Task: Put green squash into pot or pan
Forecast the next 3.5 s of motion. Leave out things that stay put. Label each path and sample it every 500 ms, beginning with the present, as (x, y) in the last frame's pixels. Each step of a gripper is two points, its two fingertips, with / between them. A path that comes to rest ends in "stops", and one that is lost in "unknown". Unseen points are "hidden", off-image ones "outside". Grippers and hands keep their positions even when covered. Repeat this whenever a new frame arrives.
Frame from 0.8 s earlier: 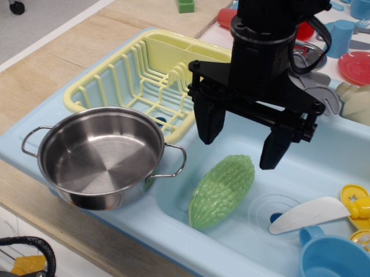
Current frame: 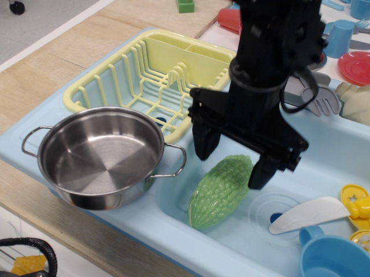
green bumpy squash: (221, 192) (221, 191) (220, 191) (216, 190) (219, 132) (197, 78) (147, 88) (105, 107)
black gripper: (203, 158)/(255, 188) (207, 161)/(254, 188) (210, 164)/(253, 188) (211, 166)/(249, 188) (216, 108)/(255, 133) (194, 51)/(237, 79) (146, 59)/(190, 87) (107, 77)/(151, 104)

